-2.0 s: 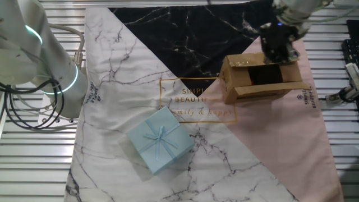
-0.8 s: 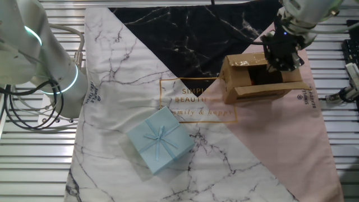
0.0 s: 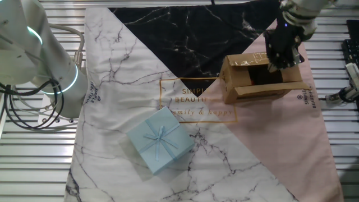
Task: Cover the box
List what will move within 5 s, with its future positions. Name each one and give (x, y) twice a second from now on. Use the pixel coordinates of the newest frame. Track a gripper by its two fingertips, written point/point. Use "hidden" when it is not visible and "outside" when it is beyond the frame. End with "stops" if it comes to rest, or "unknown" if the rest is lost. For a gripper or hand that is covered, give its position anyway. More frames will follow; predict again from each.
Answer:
gripper: (271, 69)/(271, 69) (271, 69)/(271, 69) (272, 70)/(272, 70) (276, 78)/(276, 78) (290, 79)/(290, 79) (292, 82)/(292, 82) stops

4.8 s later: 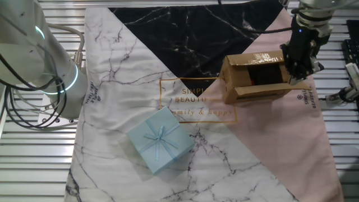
gripper: (292, 82)/(292, 82) (293, 83)/(293, 83) (288, 87)/(288, 87) (291, 91)/(291, 91) (293, 94)/(293, 94) (293, 94)/(293, 94) (293, 96)/(293, 96) (292, 96)/(292, 96) (291, 95)/(291, 95) stops

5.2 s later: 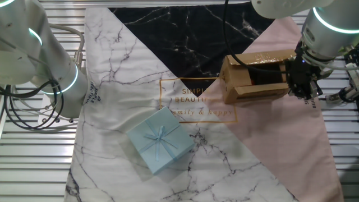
gripper: (291, 93)/(291, 93) (291, 91)/(291, 91) (291, 88)/(291, 88) (291, 85)/(291, 85) (291, 83)/(291, 83) (292, 80)/(292, 80) stops

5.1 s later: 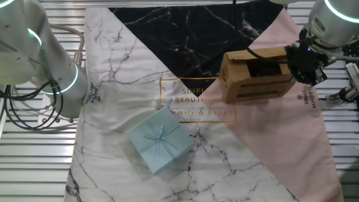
gripper: (292, 78)/(292, 78) (292, 78)/(292, 78) (289, 77)/(289, 77) (285, 76)/(285, 76) (283, 69)/(283, 69) (282, 66)/(282, 66) (280, 64)/(280, 64) (280, 62)/(280, 62) (278, 62)/(278, 62) (277, 65)/(277, 65) (276, 66)/(276, 66)

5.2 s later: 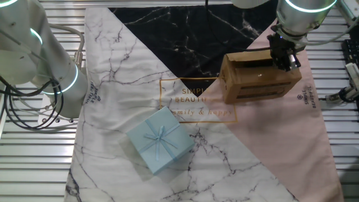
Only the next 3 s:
gripper: (275, 66)/(275, 66) (275, 67)/(275, 67) (275, 67)/(275, 67) (275, 64)/(275, 64) (275, 58)/(275, 58) (273, 53)/(273, 53) (274, 53)/(274, 53)

